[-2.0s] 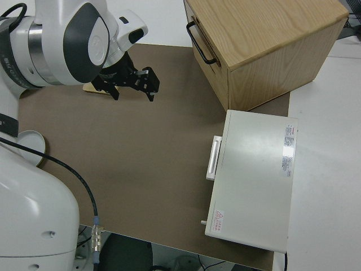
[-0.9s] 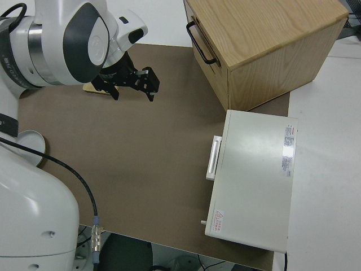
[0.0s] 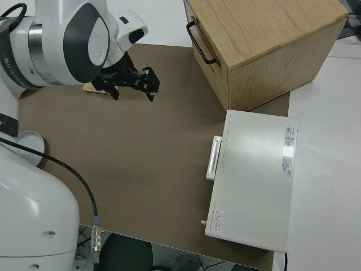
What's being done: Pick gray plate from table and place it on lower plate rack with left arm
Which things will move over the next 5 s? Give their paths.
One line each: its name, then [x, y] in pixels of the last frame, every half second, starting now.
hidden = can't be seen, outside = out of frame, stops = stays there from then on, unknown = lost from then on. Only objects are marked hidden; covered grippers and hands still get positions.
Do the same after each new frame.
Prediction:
gray plate: [27, 150] [22, 146] [17, 143] hidden hidden hidden hidden hidden hidden hidden hidden

